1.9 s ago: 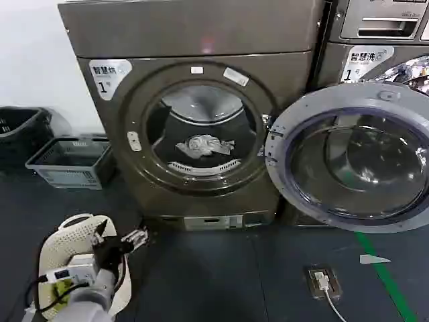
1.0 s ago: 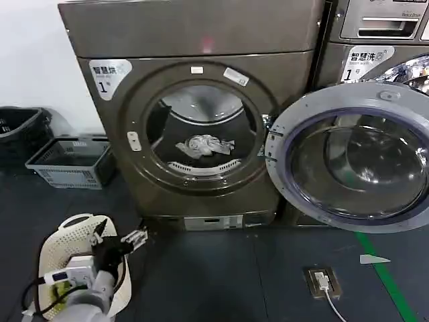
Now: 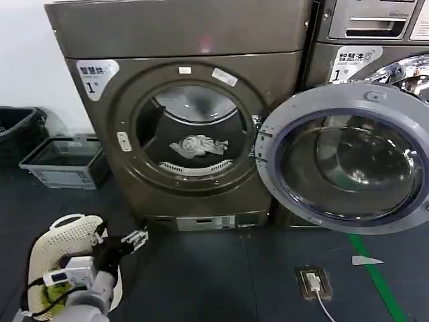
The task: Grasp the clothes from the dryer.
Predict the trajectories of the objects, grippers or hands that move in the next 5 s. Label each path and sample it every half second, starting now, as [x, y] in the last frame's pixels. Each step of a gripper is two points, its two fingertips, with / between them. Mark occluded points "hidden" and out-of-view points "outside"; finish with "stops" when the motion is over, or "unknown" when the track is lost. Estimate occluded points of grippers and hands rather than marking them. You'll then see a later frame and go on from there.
grey cloth: [198, 146] [193, 147] [188, 147] [184, 147] [183, 148] [181, 149] [180, 150] [178, 154] [177, 156] [177, 160] [177, 164]

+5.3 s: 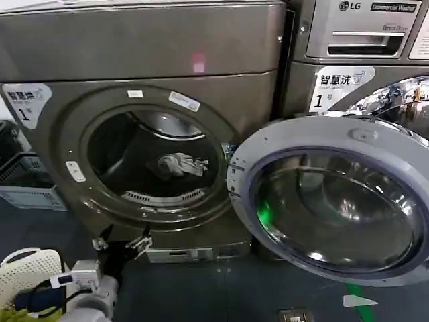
grey cloth: [177, 166] [176, 170] [176, 174] [176, 180] [174, 184] [173, 190] [172, 196] [171, 199] stops
left gripper: [112, 224]/[148, 224] [113, 225]/[149, 224] [113, 225]/[149, 223] [113, 225]/[149, 223] [113, 225]/[148, 225] [113, 227]/[148, 227] [113, 226]/[149, 225] [117, 219]/[152, 218] [130, 198]/[161, 198] [143, 181]/[169, 185] [150, 174]/[174, 182]

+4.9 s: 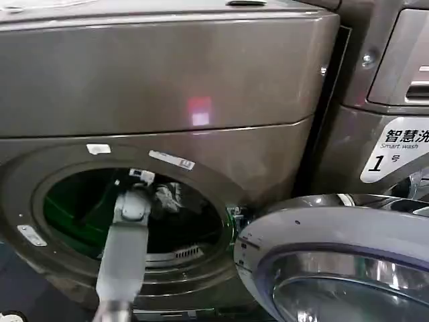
grey cloth: [170, 199] [170, 199] [170, 199] [170, 199] [171, 200] [172, 201] [172, 199] [160, 172] hidden [153, 172] [153, 173]
left gripper: [150, 174]/[174, 182] [148, 178]/[172, 184] [148, 186]/[171, 188] [150, 195]/[172, 194] [154, 201]/[177, 201] [170, 204]/[181, 205] [176, 204]/[182, 205] [159, 168]/[164, 169] [151, 162]/[156, 163] [151, 166]/[156, 167] [151, 167]/[156, 168]

